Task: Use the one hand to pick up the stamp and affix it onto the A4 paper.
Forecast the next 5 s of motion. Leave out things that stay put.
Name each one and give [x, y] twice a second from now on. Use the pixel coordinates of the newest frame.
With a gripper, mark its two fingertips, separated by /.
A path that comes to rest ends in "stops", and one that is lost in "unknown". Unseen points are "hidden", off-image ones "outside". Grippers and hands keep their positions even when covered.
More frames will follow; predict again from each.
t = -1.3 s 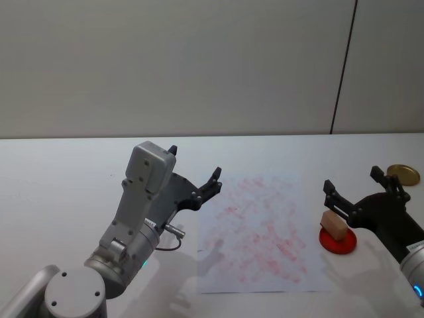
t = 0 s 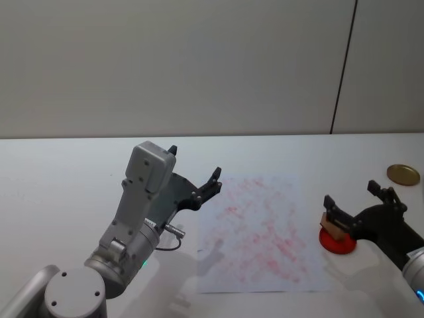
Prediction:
wooden block stamp: [334, 225] [334, 225] [334, 225] [334, 225] [333, 224] [331, 213] [319, 222] [307, 231] [309, 242] [310, 254] [311, 264]
robot's right gripper: [325, 200]/[365, 185] [320, 218]/[358, 202] [317, 227]/[354, 211] [322, 226]/[347, 215] [331, 223]/[340, 219] [328, 212]/[336, 208] [308, 210]/[316, 205] [307, 231]/[315, 226] [313, 253]/[320, 248] [311, 263]/[318, 258] [310, 267]/[317, 261]

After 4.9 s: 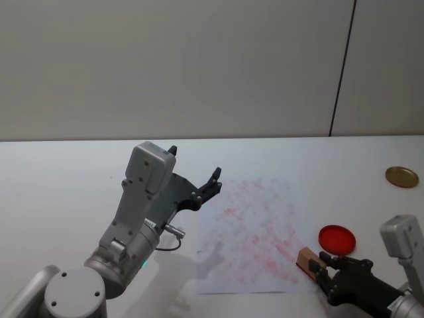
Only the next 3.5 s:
wooden block stamp: [311, 264] [311, 264] [313, 228] [331, 205] [336, 214] [341, 223] [341, 229] [342, 230]
robot's right gripper: [310, 266]/[317, 261] [310, 265]/[317, 260] [316, 227]/[324, 222] [333, 206]/[342, 202] [341, 214]/[349, 210] [338, 223]/[346, 219] [335, 229]/[346, 224] [326, 229]/[354, 215]

